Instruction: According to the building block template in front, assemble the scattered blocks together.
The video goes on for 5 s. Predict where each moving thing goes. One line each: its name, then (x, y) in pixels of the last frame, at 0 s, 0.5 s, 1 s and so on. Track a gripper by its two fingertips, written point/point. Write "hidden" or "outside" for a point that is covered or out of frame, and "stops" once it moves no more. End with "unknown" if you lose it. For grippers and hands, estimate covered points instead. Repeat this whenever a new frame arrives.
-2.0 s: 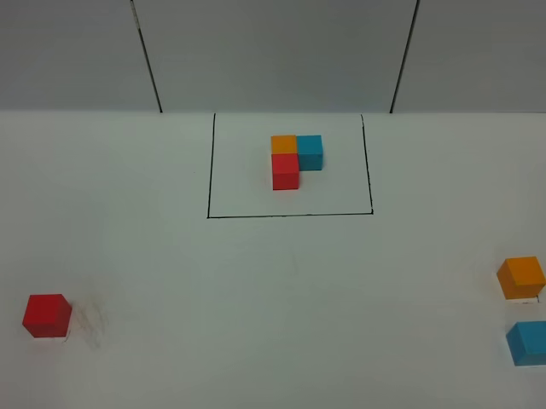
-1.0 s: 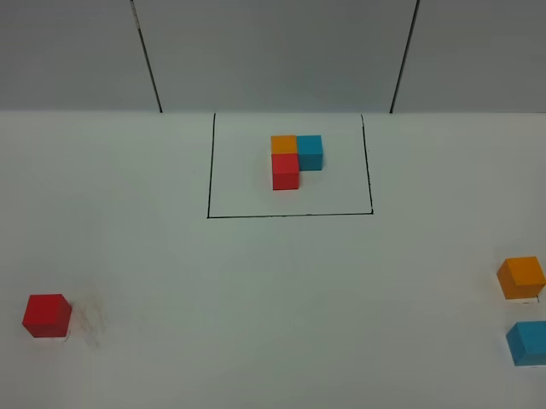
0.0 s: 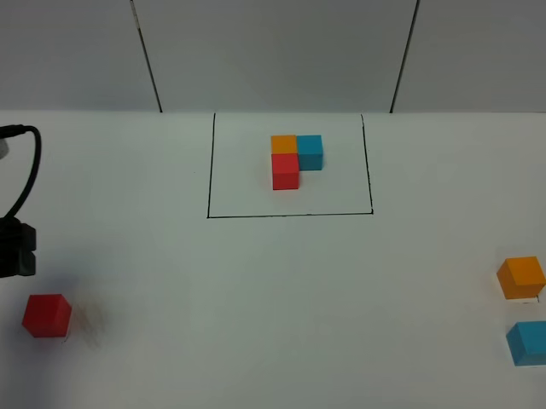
red cube: (47, 315) (47, 315) (47, 315) (47, 315) (47, 315) (82, 295) (166, 271) (225, 292) (274, 309) stops
left gripper: (27, 273)/(0, 278) (54, 293)/(0, 299) (66, 305)/(1, 312) (74, 311)/(8, 318) (71, 314)/(16, 320) (97, 295)/(64, 303) (173, 262)/(160, 284) (228, 281)/(219, 314) (274, 298)/(267, 341) (273, 299)/(265, 344) (274, 274)/(267, 316)

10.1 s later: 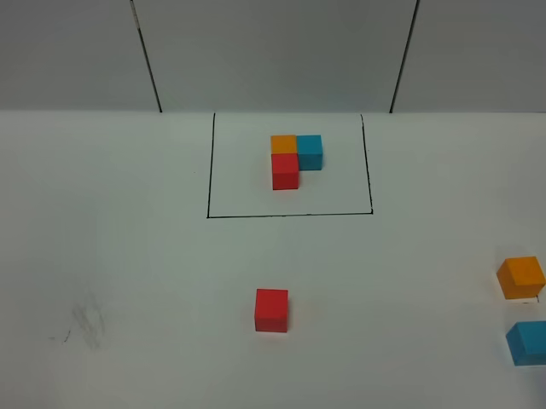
orange cube: (521, 278) (521, 278) (521, 278) (521, 278) (521, 278) (519, 278) (514, 254) (398, 235) (324, 243) (293, 251) (274, 261)
right gripper: outside outside (512, 240)/(544, 236) (501, 263)/(544, 261) (494, 278)/(544, 275) (498, 282)/(542, 278) (494, 258)/(538, 254) (378, 240)/(420, 237) (305, 248)/(344, 245) (275, 255)/(312, 255) (256, 265)/(292, 264)

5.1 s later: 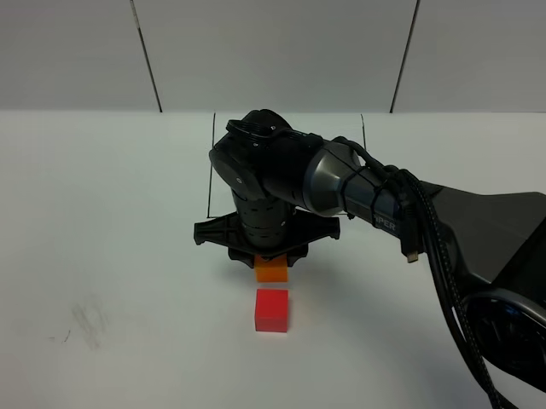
orange cube: (271, 262) (270, 271) (269, 280) stops
right gripper: (253, 267)/(289, 266) (252, 275)/(288, 274) (251, 283)/(287, 283) (251, 289)/(287, 289) (252, 290)/(287, 290) (248, 292)/(293, 290) (244, 268)/(317, 255) (348, 121)/(429, 106) (432, 14)/(512, 0) outside outside

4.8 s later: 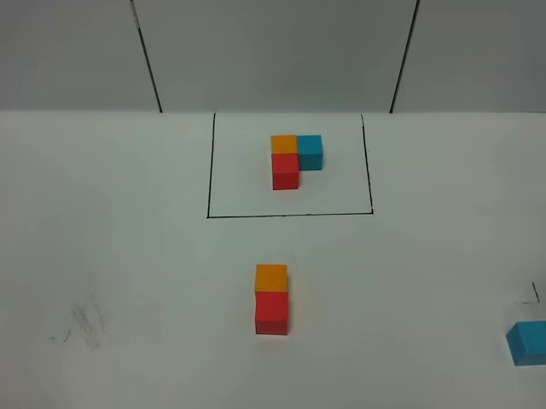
blue cube: (531, 343) (531, 343) (531, 343) (531, 343) (531, 343) (531, 343) (533, 341) (536, 320) (480, 254) (404, 250) (366, 257)
right gripper: outside (535, 313)/(544, 311) (519, 326)/(544, 325) (502, 341)/(544, 339) (497, 349)/(544, 346) (492, 356)/(544, 352) (507, 353)/(544, 347) (522, 334)/(544, 314) (474, 279)/(490, 247) (407, 273)/(409, 239) (369, 278)/(369, 245)

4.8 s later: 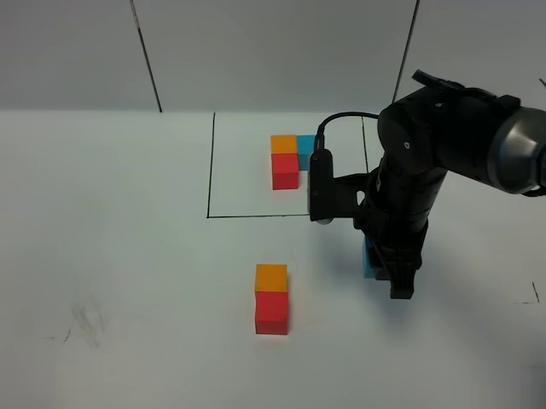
blue cube: (382, 257) (342, 256) (312, 267) (306, 270) (306, 276) (306, 281) stops
right gripper: (385, 279)/(386, 245) (345, 276)/(345, 244) (317, 287)/(315, 255) (310, 291)/(309, 258) (310, 296)/(308, 264) (309, 301)/(307, 269) (308, 304)/(307, 271) (306, 304)/(306, 271) (307, 309)/(307, 266) (346, 278)/(375, 227) outside

